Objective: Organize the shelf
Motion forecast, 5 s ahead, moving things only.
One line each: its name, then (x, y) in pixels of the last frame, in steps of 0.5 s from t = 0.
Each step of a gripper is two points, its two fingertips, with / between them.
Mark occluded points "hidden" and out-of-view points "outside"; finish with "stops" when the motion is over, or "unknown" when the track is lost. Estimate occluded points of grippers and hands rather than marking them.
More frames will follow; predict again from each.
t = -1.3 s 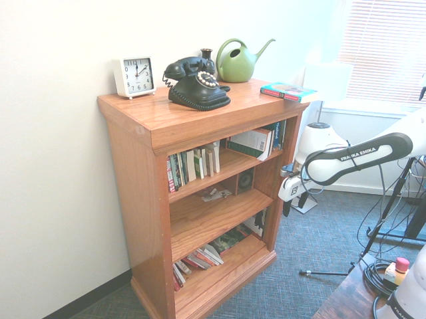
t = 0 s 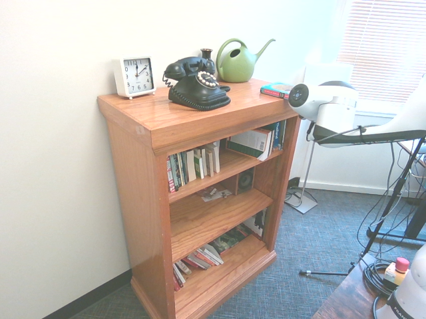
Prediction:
teal and red book: (289, 92) (289, 92) (289, 92) (289, 92) (289, 92) (289, 92) (289, 92) (289, 91) (295, 84) (308, 90) (300, 131)
robot gripper: (322, 124)/(326, 106) (313, 110)/(314, 90) (306, 108)/(307, 89) (304, 107)/(305, 88) (302, 106)/(303, 87) (300, 104)/(301, 86) (300, 101)/(301, 90) (300, 98)/(301, 91) (308, 94)/(310, 88) (321, 108)/(326, 105) (313, 154)/(317, 150)

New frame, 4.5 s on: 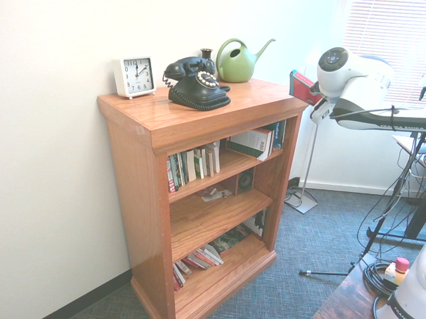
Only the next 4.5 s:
teal and red book: (308, 90) (300, 131) (274, 154) (258, 161) (247, 161) (241, 157) (237, 156) (234, 155) (232, 155) (230, 154)
robot gripper: (321, 108)/(326, 105) (313, 154)/(317, 150) (285, 179)/(290, 175) (268, 187)/(272, 184) (258, 186)/(263, 183) (253, 180)/(257, 178) (248, 177)/(252, 175) (243, 176)/(248, 174) (239, 175)/(244, 172) (236, 176)/(249, 169)

